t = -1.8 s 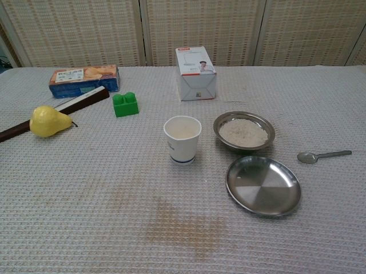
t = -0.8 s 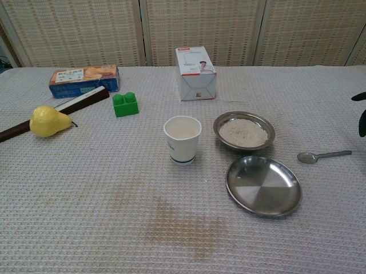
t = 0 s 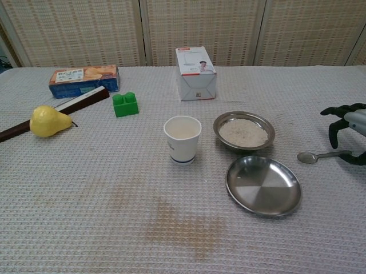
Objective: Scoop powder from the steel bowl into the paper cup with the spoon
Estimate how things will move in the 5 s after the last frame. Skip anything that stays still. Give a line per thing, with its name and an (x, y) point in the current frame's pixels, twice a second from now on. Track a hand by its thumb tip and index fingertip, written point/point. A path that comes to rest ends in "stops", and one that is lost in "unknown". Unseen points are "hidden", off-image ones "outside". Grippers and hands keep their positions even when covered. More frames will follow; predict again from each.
metal spoon: (321, 156) (321, 156) (322, 156) (323, 158) (323, 159) (320, 151) (317, 151) (317, 151) (317, 145) (297, 114) (269, 108)
five-fingered robot hand: (340, 155)/(335, 147) (334, 157)/(329, 150) (330, 159)/(326, 152) (328, 161)/(327, 154) (328, 162)/(327, 156) (327, 154)/(325, 147) (324, 153)/(322, 147) (323, 154)/(321, 148) (323, 148)/(322, 142) (305, 117)/(304, 110) (280, 108)/(278, 102)

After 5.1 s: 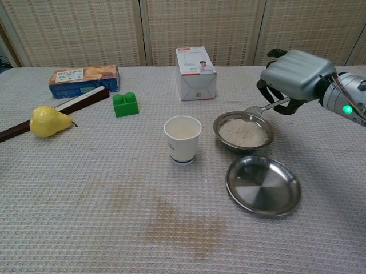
metal spoon: (264, 109) (253, 125) (254, 129) (256, 130) (256, 129) (256, 124) (254, 125) (233, 111) (210, 109) (204, 113) (196, 116)
five-fingered robot hand: (275, 108)/(272, 102) (265, 122)/(260, 116) (261, 130)/(257, 124) (260, 132)/(258, 126) (262, 130)/(261, 125) (262, 125)/(262, 120) (261, 126)/(260, 121) (239, 112)/(239, 108) (217, 111)/(216, 105) (210, 114)/(209, 108) (206, 115)/(204, 109)

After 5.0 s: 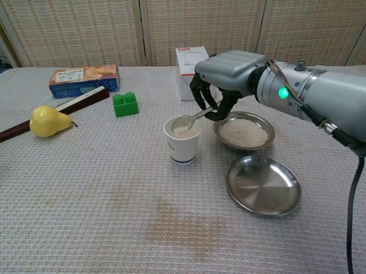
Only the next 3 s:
metal spoon: (196, 116) (197, 107) (203, 102) (238, 110) (265, 156) (267, 178) (265, 187)
five-fingered robot hand: (206, 115)/(204, 109) (207, 103)/(202, 98) (212, 98)/(208, 92) (245, 111)/(244, 105) (272, 157)/(271, 151) (273, 175)/(271, 167) (275, 165)/(269, 155)

